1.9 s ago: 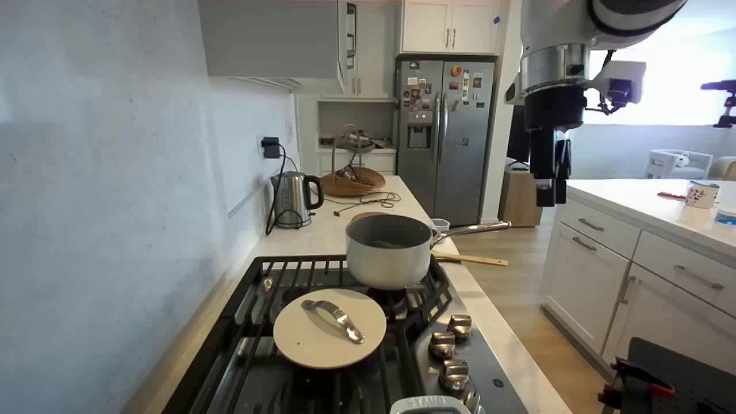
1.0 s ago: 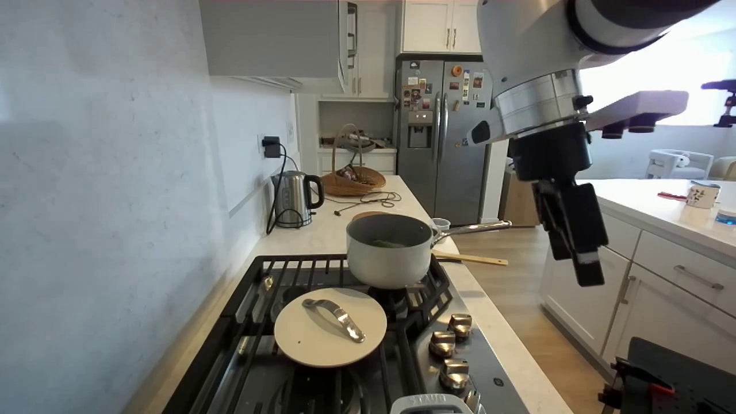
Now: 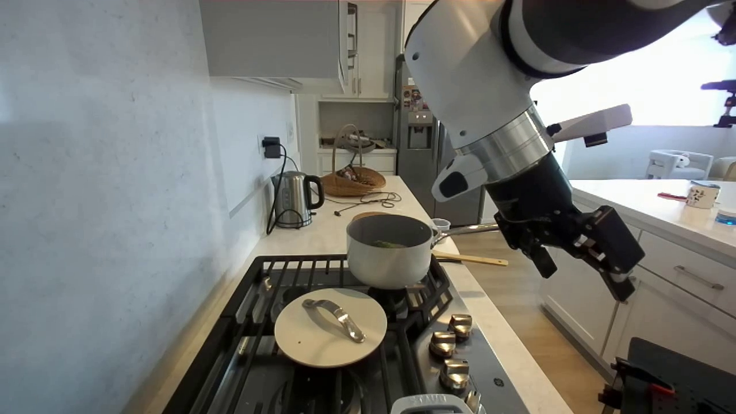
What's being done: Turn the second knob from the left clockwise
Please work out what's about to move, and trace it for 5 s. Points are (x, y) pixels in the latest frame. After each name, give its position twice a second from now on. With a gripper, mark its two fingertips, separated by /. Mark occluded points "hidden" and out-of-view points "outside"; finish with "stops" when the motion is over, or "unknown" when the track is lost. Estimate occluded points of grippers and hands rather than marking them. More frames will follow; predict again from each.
gripper: (551, 277)/(620, 296) (538, 288)/(613, 298) (487, 312)/(554, 325) (472, 341)/(535, 362) (473, 343)/(536, 364) (458, 359)/(523, 383) (455, 370)/(520, 405) (467, 379)/outside (464, 375)/(532, 410) (454, 374)/(519, 408) (441, 379)/(501, 412)

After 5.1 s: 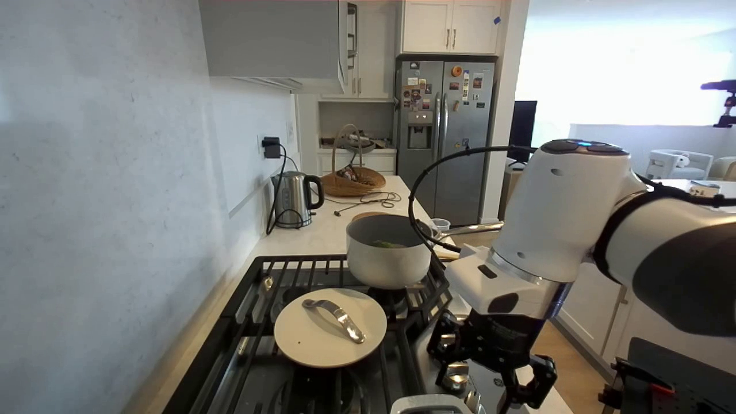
gripper: (440, 381)/(496, 411) (453, 397)/(476, 410) (462, 402)/(476, 409) (463, 401)/(476, 409) (463, 401)/(476, 411) (465, 400)/(475, 412) (466, 401)/(475, 413) (468, 401)/outside (468, 401)/outside (463, 392)/outside (469, 377)/outside

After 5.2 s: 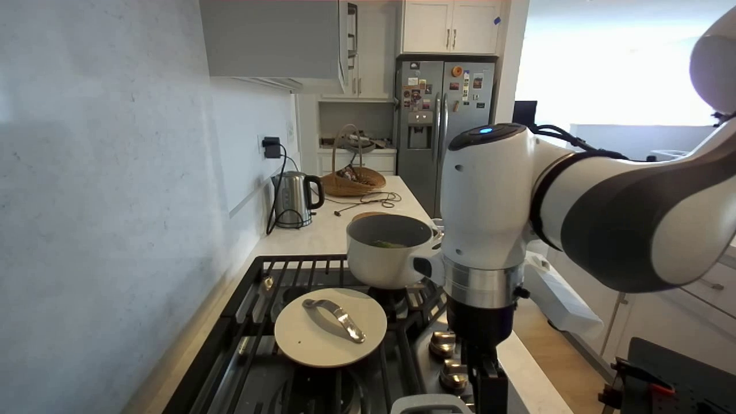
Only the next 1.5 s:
gripper: (467, 366)/outside (469, 335)/(482, 387) (485, 303)/(504, 356) (486, 306)/(505, 359)

